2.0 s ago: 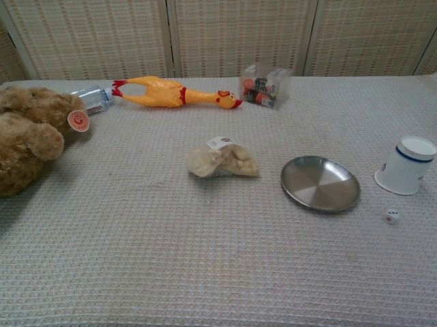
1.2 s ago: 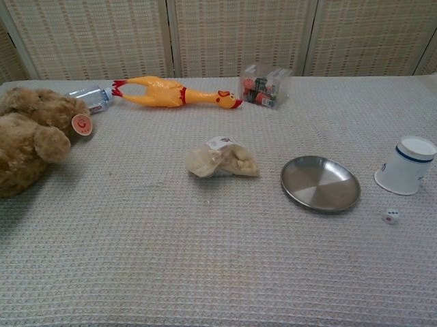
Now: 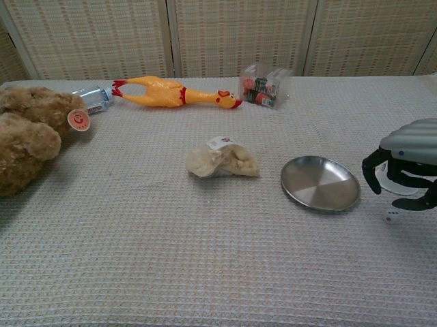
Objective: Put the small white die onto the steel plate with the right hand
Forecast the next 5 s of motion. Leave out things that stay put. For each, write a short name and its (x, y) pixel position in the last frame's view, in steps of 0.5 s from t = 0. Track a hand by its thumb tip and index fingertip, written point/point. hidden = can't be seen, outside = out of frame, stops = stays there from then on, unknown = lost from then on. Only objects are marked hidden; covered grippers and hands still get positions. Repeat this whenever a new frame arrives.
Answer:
small white die: (391, 217) (391, 217) (391, 217) (391, 217) (391, 218) (392, 219) (392, 219) (394, 219) (396, 220) (391, 211) (366, 185)
right robot hand: (393, 203)/(378, 192) (400, 208)/(368, 190) (423, 215)/(391, 196) (422, 222)/(392, 203) (415, 226)/(388, 208) (410, 227)/(386, 209) (407, 225)/(387, 209) (408, 223)/(394, 209) (409, 225)/(391, 210) (400, 216)/(390, 203) (374, 190)/(365, 176)

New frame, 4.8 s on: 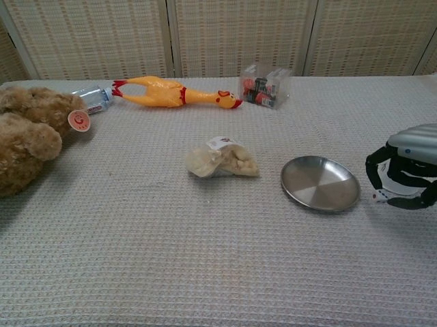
small white die: (380, 196) (343, 168) (341, 183) (340, 189) (340, 189) (340, 189) (340, 189) hidden hidden hidden hidden
white paper cup with blue stripe: (406, 166) (406, 166) (406, 166) (406, 166) (407, 167) (401, 151) (363, 157) (344, 168) (330, 157) (322, 166) (322, 167)
round steel plate: (320, 183) (320, 183) (320, 183) (320, 183) (320, 183) (320, 183) (320, 183) (324, 183) (322, 174) (318, 178) (320, 175)
right robot hand: (389, 202)/(379, 188) (351, 172)/(343, 159) (371, 166)/(353, 143) (402, 170)/(370, 133) (415, 175)/(388, 142) (402, 161)/(389, 135) (365, 166)/(353, 141) (344, 176)/(332, 152) (329, 166)/(319, 142) (321, 173)/(310, 150) (320, 174)/(309, 151)

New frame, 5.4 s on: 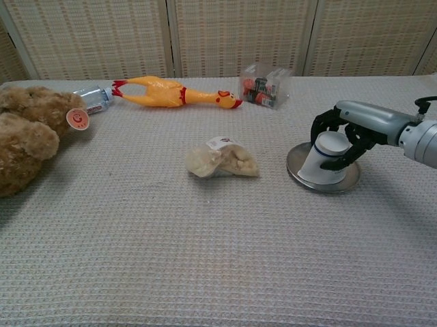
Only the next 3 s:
white paper cup with blue stripe: (325, 159) (326, 159) (329, 150) (347, 144) (398, 152) (401, 161) (395, 160)
right robot hand: (322, 166)/(313, 144) (324, 166)/(315, 143) (326, 157)/(318, 134) (343, 152)/(335, 127) (397, 160)/(383, 127) (420, 159)/(398, 104) (432, 151)/(410, 79)

